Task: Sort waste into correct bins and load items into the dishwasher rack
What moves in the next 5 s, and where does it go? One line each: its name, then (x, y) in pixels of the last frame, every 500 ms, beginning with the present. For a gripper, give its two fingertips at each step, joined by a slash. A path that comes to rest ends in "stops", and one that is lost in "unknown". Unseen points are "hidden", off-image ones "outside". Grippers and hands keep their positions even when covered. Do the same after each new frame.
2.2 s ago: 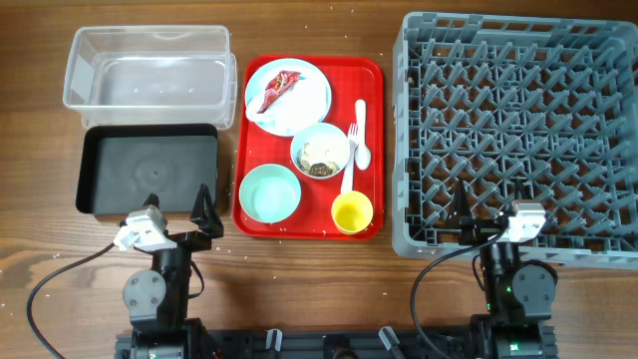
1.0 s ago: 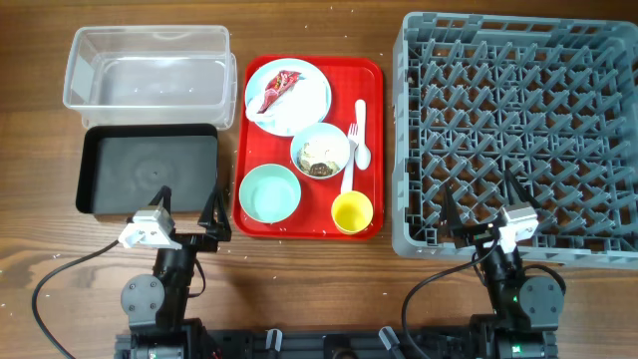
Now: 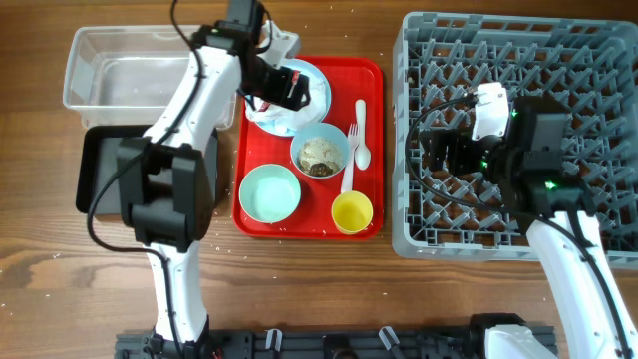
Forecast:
red wrapper: (278, 89) (282, 87) hidden hidden hidden hidden (147, 83) stops
crumpled white napkin: (292, 105) (294, 104) (257, 101) (219, 97) (190, 94) (192, 89) (195, 84) stops
light blue bowl: (320, 151) (320, 151) (320, 151) (320, 151) (320, 151) (320, 151) (320, 151) (320, 145) (272, 142) (207, 153) (175, 154)
rice and food scraps: (320, 158) (320, 158) (320, 158) (320, 158) (320, 158) (320, 158) (320, 158) (320, 152) (270, 150) (201, 159) (166, 166)
robot's left gripper: (273, 87)/(310, 101) (283, 97)/(302, 106) (250, 53)/(250, 53) (152, 73)/(197, 66) (261, 117)/(301, 116) (335, 133)/(369, 140) (343, 151)/(362, 155) (351, 147)/(352, 147) (332, 133)/(332, 133) (211, 136)/(211, 136) (189, 140)/(189, 140)

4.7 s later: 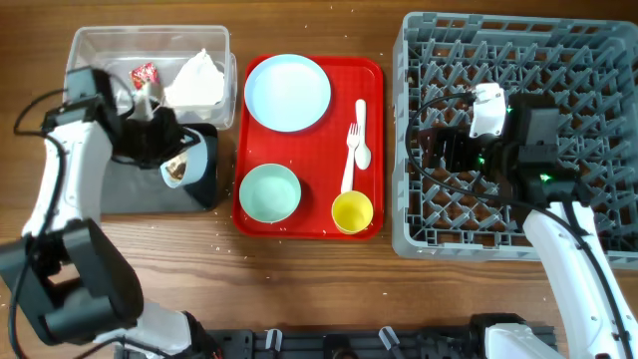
light blue bowl: (184, 159) (169, 151) (158, 141) (151, 136) (163, 135) (190, 130) (245, 143) (300, 156) (311, 156) stops
rice and food scraps: (177, 165) (158, 167) (149, 175) (143, 181) stops
yellow cup: (352, 212) (352, 212) (352, 212) (352, 212) (352, 212) (352, 212) (352, 212) (352, 212) (352, 212) (348, 208) (338, 150)
robot's left gripper: (199, 139)/(199, 139) (168, 132)/(168, 132) (140, 124)/(140, 124) (135, 116)/(135, 116) (155, 116)/(155, 116) (185, 107)/(185, 107) (303, 121)/(303, 121) (331, 155)/(336, 155) (333, 167)/(358, 176) (336, 204)/(337, 204) (330, 144)/(330, 144)
robot's right gripper: (421, 135)/(467, 129) (420, 135)/(466, 130) (420, 135)/(466, 130) (420, 135)/(466, 130) (420, 135)/(466, 130) (420, 137)/(466, 132) (420, 137)/(466, 133) (420, 137)/(466, 133) (420, 137)/(466, 133) (420, 137)/(466, 133) (388, 132)/(417, 124)

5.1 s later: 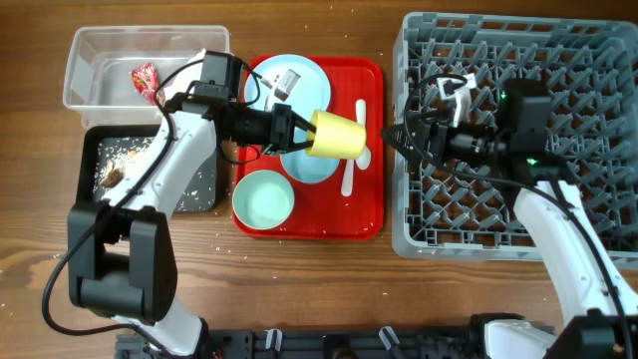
light blue bowl: (310, 156) (310, 156) (310, 156) (310, 156) (310, 156) (310, 156) (310, 156) (312, 156) (321, 159) (417, 42) hidden
yellow cup: (336, 136) (340, 136) (351, 121) (405, 139) (442, 205) (434, 218) stops
robot's left gripper: (328, 139)/(328, 139) (333, 139)/(333, 139) (333, 136)/(334, 134) (309, 134)/(327, 130) (295, 132)/(317, 128) (291, 130)/(312, 127) (200, 95)/(231, 83) (171, 116)/(214, 99) stops
robot's right gripper: (382, 134)/(403, 122) (348, 149)/(356, 129) (343, 140)/(347, 126) (411, 145)/(428, 151) (437, 202)/(467, 210) (417, 209)/(459, 218) (368, 126)/(405, 128) (336, 159)/(351, 161) (350, 163)/(350, 163) (487, 33)/(488, 33) outside

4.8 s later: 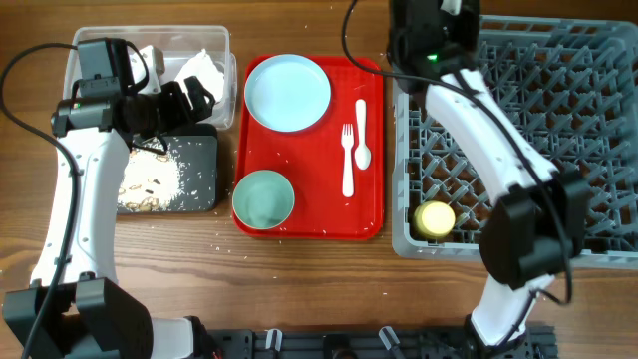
light blue bowl: hidden (473, 20) (454, 32) (436, 44) (426, 51) stops
mint green bowl: (263, 199) (263, 199) (263, 199) (263, 199) (266, 198) (272, 194) (480, 78) (459, 95) (445, 109) (432, 124) (431, 125)
yellow cup: (434, 219) (434, 219) (438, 223) (443, 226) stops
robot's right gripper: outside (492, 5)/(492, 5) (464, 23)/(465, 23) (410, 47)/(438, 25) (290, 144)/(324, 140) (300, 200)/(300, 200) (503, 80)/(503, 80) (475, 86)/(476, 86) (463, 105)/(473, 98) (366, 104)/(414, 79) (319, 110)/(333, 116)

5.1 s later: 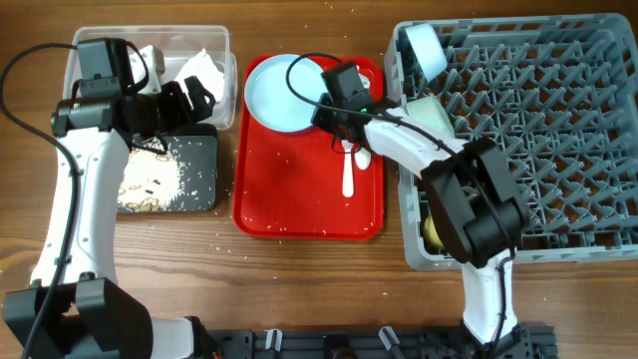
light blue plate: (287, 93) (303, 100) (568, 20) (535, 36) (502, 51) (482, 61) stops
white plastic fork: (348, 160) (348, 160) (348, 160) (348, 160) (348, 160) (346, 159) (412, 136) (499, 143) (441, 186) stops
robot's right gripper: (320, 115)/(330, 119) (353, 102)/(354, 102) (579, 35)/(579, 35) (493, 50)/(538, 41) (338, 118)/(360, 119) (339, 157)/(356, 160) (346, 150)/(347, 150) (501, 141)/(502, 141) (447, 111)/(462, 117) (356, 154)/(373, 150) (360, 156)/(369, 155)

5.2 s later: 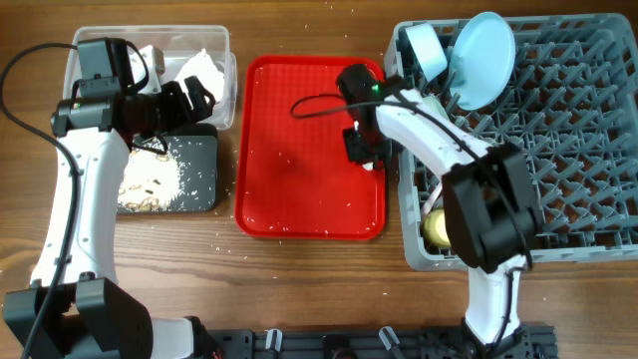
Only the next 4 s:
white plastic spoon: (364, 136) hidden hidden (488, 135) stops
robot's left gripper: (170, 116)/(213, 99) (170, 116)/(213, 99) (170, 116)/(213, 99) (170, 116)/(213, 99) (170, 116)/(213, 99) (170, 116)/(213, 99) (170, 116)/(213, 99) (163, 100)/(209, 86) (171, 171)/(223, 178)
robot's right gripper: (364, 159)/(374, 157) (498, 129)/(511, 136) (461, 142)/(492, 157) (449, 168)/(508, 152) (442, 128)/(505, 108) (427, 194)/(479, 176) stops

